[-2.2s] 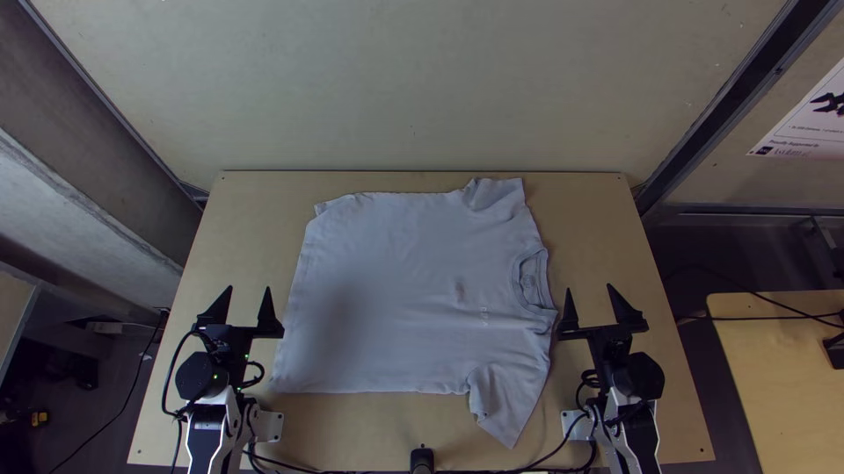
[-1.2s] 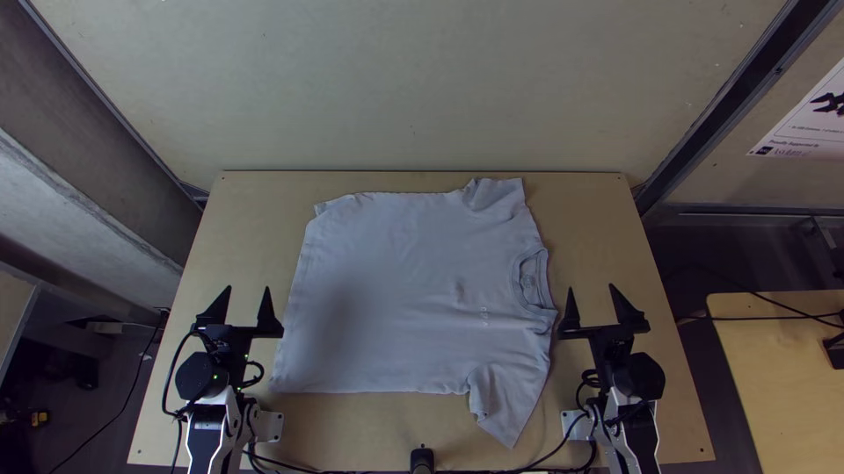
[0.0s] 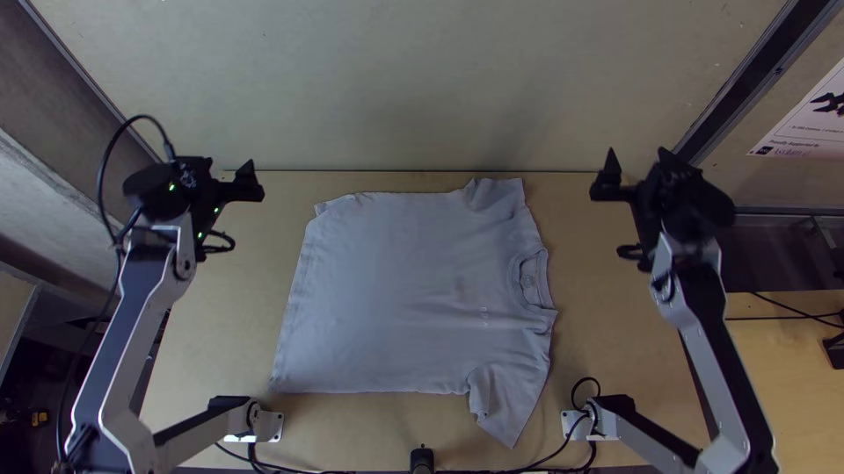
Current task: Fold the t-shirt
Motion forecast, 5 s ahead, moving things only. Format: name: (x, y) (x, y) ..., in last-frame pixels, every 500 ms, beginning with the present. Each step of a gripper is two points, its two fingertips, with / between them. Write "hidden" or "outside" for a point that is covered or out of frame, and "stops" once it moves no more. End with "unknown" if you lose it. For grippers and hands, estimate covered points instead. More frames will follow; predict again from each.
robot's left gripper: (206, 157)/(254, 159) (246, 159)/(284, 155) (278, 185)/(311, 183) (291, 200)/(322, 201) (294, 203)/(325, 204) (295, 196)/(327, 198) (296, 193)/(327, 195) (296, 192)/(327, 195) (296, 192)/(327, 195) (297, 186)/(328, 189) (292, 155)/(325, 156)
robot's right gripper: (604, 147)/(658, 146) (574, 127)/(617, 131) (556, 139)/(594, 146) (547, 148)/(582, 156) (542, 152)/(577, 161) (523, 163)/(555, 172) (509, 186)/(539, 194) (500, 188)/(530, 195) (501, 186)/(530, 193) (503, 186)/(533, 191) (514, 160)/(546, 165)

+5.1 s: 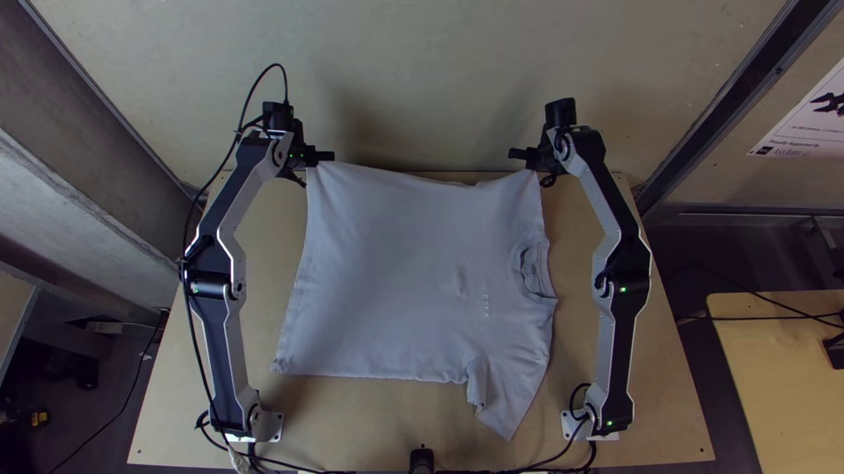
light grey t-shirt: (422, 283) (421, 293) (421, 303) (421, 311) stops
robot's left gripper: (289, 155)/(323, 155) (281, 184)/(314, 184) (282, 211)/(315, 212) (276, 233)/(304, 235) (299, 249)/(299, 249) (285, 259)/(316, 259) (264, 247)/(298, 249) (250, 298)/(285, 306) (251, 344)/(282, 363) (259, 352)/(288, 374) (267, 351)/(293, 375)
robot's right gripper: (515, 160)/(548, 165) (518, 186)/(551, 191) (526, 215)/(561, 219) (528, 247)/(563, 249) (523, 266)/(557, 268) (528, 274)/(563, 273) (552, 249)/(591, 253) (564, 274)/(607, 279) (544, 291)/(586, 292) (542, 319)/(583, 319) (534, 368)/(574, 364)

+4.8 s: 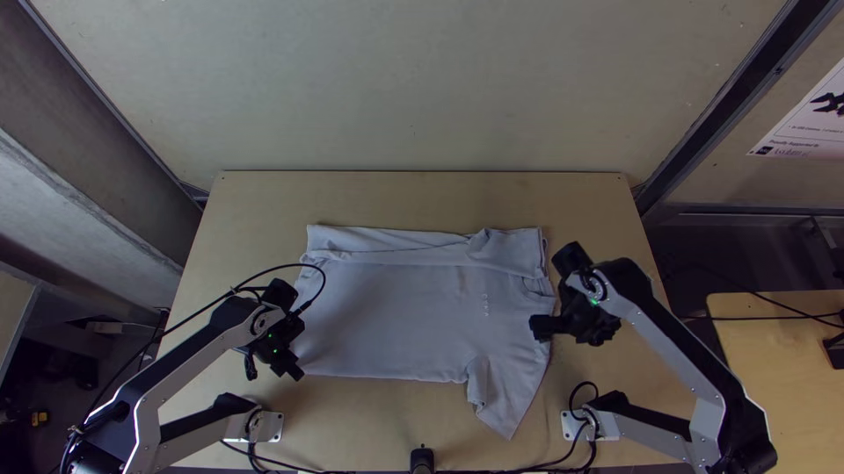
light grey t-shirt: (421, 313) (421, 313) (421, 313) (421, 313) (424, 306) (425, 284) (424, 271) (425, 264) stops
robot's left gripper: (267, 352)/(293, 376) (267, 350)/(293, 374) (267, 350)/(293, 373) (267, 349)/(294, 371) (270, 332)/(299, 350) (264, 299)/(296, 313) (272, 259)/(303, 272) (286, 237)/(315, 249) (291, 229)/(320, 239) (278, 226)/(307, 225) (264, 245)/(288, 235)
robot's right gripper: (536, 342)/(576, 341) (525, 395)/(564, 390) (510, 397)/(547, 392) (508, 398)/(545, 393) (510, 373)/(548, 370) (527, 321)/(564, 324) (528, 281)/(564, 286) (525, 251)/(559, 256) (533, 240)/(565, 247) (569, 210)/(602, 222) (589, 190)/(627, 204)

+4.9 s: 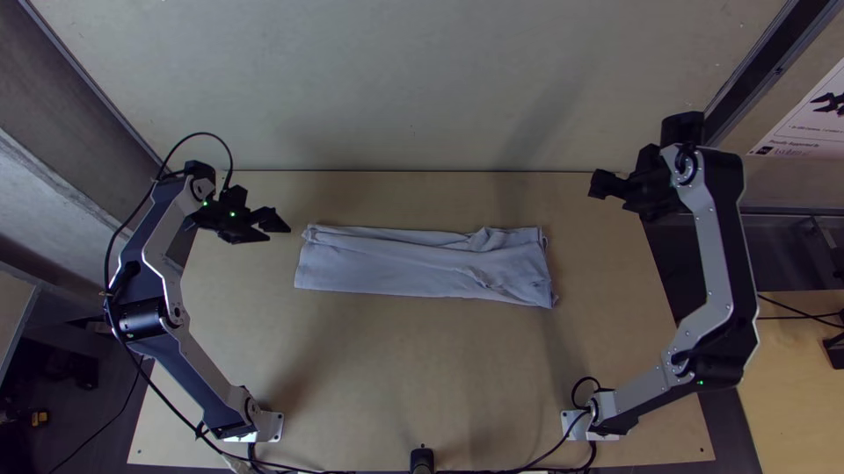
light grey t-shirt: (425, 263) (426, 263) (428, 263) (411, 262) (382, 259) (353, 257) (329, 257) (313, 258) (331, 257) (346, 257) (350, 257)
robot's left gripper: (264, 240)/(289, 231) (277, 256)/(298, 245) (309, 258)/(330, 249) (346, 255)/(372, 250) (337, 253)/(365, 251) (248, 253)/(280, 249) (182, 244)/(221, 251) (224, 223)/(260, 244) (287, 224)/(318, 248) (340, 230)/(372, 245) (387, 241)/(416, 233)
robot's right gripper: (586, 192)/(623, 205) (589, 205)/(627, 220) (584, 217)/(623, 232) (580, 223)/(618, 238) (574, 238)/(611, 253) (560, 239)/(596, 253) (552, 242)/(587, 255) (556, 243)/(591, 259) (568, 251)/(601, 269) (577, 264)/(609, 283) (577, 271)/(609, 290)

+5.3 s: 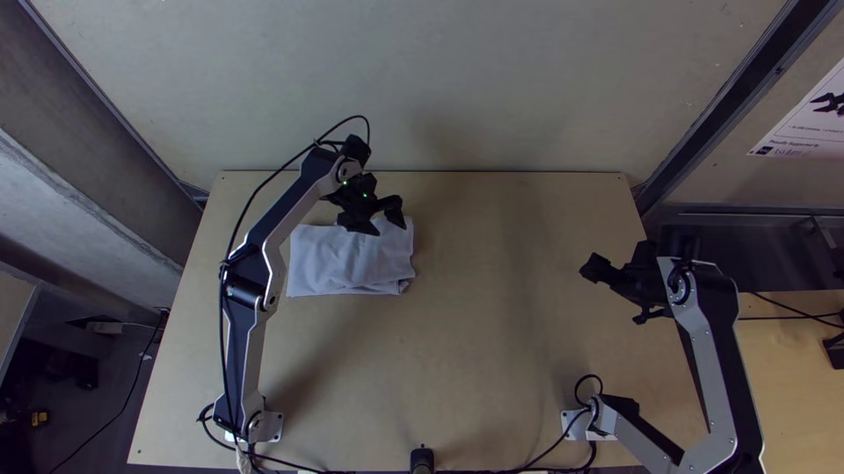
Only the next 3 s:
robot's left gripper: (373, 233)/(403, 226) (309, 178)/(349, 183) (211, 172)/(260, 175) (156, 199)/(214, 200) (165, 252)/(219, 249) (206, 274)/(252, 272) (220, 289)/(263, 288)
robot's right gripper: (577, 268)/(611, 284) (612, 210)/(654, 221) (644, 167)/(695, 176) (693, 184)/(762, 187) (672, 264)/(746, 266) (592, 275)/(641, 273) (579, 287)/(623, 286)

